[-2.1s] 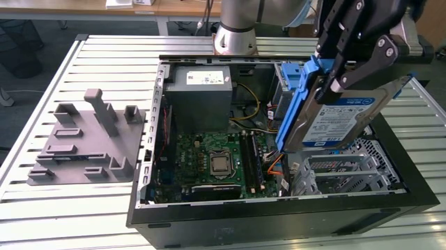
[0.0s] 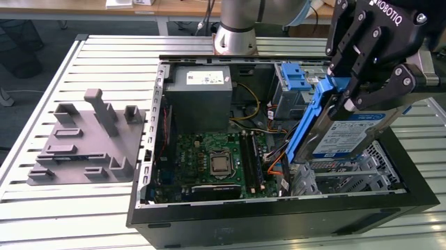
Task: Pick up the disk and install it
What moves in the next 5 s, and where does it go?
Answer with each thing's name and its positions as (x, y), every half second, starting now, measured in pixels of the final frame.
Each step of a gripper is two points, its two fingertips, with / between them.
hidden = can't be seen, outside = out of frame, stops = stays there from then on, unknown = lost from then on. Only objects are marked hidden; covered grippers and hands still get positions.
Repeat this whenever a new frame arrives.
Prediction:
hard disk in blue caddy: (350, 125) (353, 126) (356, 126) (360, 128) (363, 130) (365, 132) (366, 133) (367, 134) (367, 135) stops
gripper: (329, 98)/(338, 115) (331, 99)/(339, 116) (337, 100)/(346, 117) (343, 102)/(352, 119) (349, 105)/(358, 122) (353, 106)/(362, 123) (354, 107)/(363, 124) (357, 109)/(367, 125) (358, 111)/(367, 127) (356, 113)/(365, 129) (354, 115)/(363, 131)

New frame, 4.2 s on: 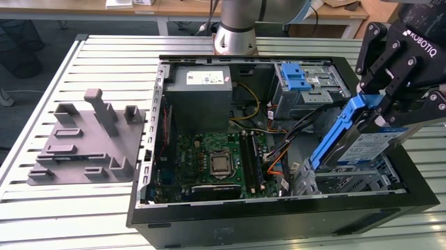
hard disk in blue caddy: (367, 136) (366, 138) (365, 138) (364, 139) (347, 156) (330, 174) stops
gripper: (357, 111)/(367, 128) (356, 114)/(365, 130) (354, 116)/(363, 132) (354, 116)/(363, 132) (351, 116)/(363, 136) (349, 120)/(359, 140) (348, 130)/(352, 139) (347, 138)/(347, 138) stops

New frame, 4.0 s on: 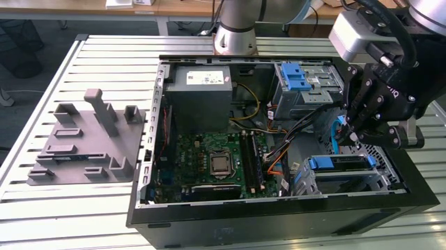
gripper: (345, 141)/(345, 141) (345, 141)/(345, 141) (346, 141)/(346, 141) (347, 141)/(347, 141) (348, 141)/(348, 141) (349, 141)/(350, 141) (352, 140)/(352, 141) stops

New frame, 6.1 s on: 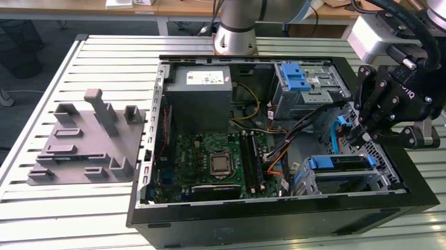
gripper: (357, 141)/(357, 141) (359, 139)/(360, 139) (363, 135)/(364, 136) (368, 133)/(368, 133) (368, 133)/(368, 133) (368, 133)/(368, 133) (368, 133)/(368, 133) (364, 129)/(364, 130) (361, 128)/(361, 129) (362, 129)/(362, 130) (360, 126)/(364, 133)

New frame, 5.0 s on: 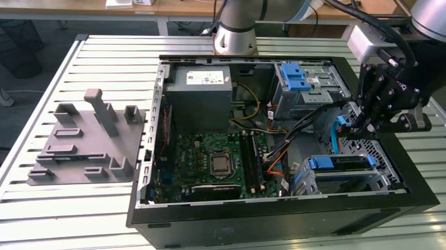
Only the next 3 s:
gripper: (360, 126)/(364, 133) (354, 128)/(358, 135) (347, 131)/(350, 137) (347, 131)/(350, 137) (347, 131)/(350, 137) (349, 128)/(352, 134) (352, 124)/(355, 130)

